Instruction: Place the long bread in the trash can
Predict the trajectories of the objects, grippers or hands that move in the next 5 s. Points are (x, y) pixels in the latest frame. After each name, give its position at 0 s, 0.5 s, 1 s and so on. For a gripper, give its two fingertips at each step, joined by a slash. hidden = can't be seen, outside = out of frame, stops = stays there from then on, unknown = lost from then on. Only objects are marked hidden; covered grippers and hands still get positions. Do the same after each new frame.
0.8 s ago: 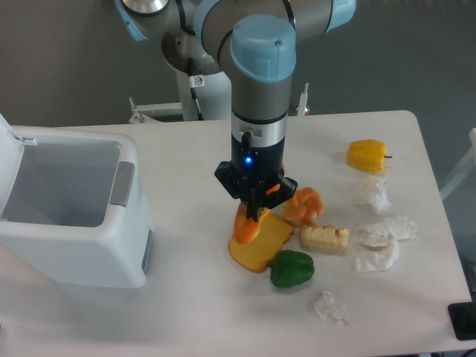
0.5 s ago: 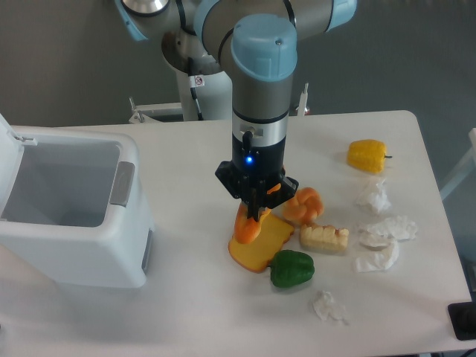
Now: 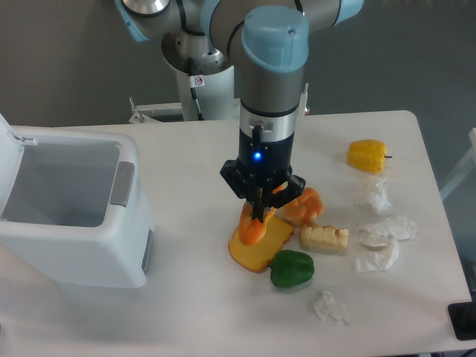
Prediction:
long orange bread: (266, 205) (263, 207) (255, 208) (224, 196) (202, 163) (176, 124) (131, 115) (92, 109) (70, 116) (53, 132) (45, 144)
gripper: (258, 216)/(258, 216) (262, 221)/(262, 221) (259, 213)/(258, 213) (226, 192)/(225, 192) (206, 156)/(206, 156) (180, 106)/(180, 106) (125, 92)/(125, 92) (85, 90)/(85, 90) (60, 95)/(60, 95) (38, 123)/(38, 123) (28, 133)/(28, 133)

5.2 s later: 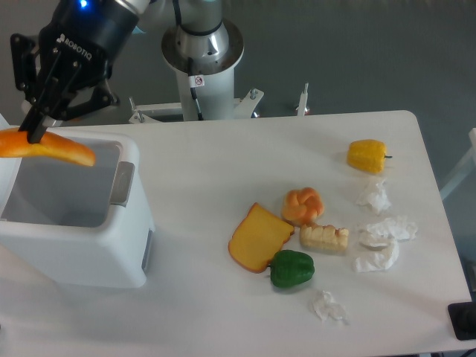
long orange bread: (42, 147) (40, 158) (41, 170) (44, 175) (46, 180) (46, 187) hidden hidden hidden hidden hidden
gripper: (29, 142)/(27, 140) (29, 154)/(27, 152) (31, 171)/(29, 170) (36, 173)/(33, 171) (47, 181)/(35, 173) (53, 186)/(38, 175) (56, 188)/(37, 175) (83, 196)/(31, 160) (129, 198)/(72, 164) (197, 191)/(137, 166) (240, 196)/(184, 180)

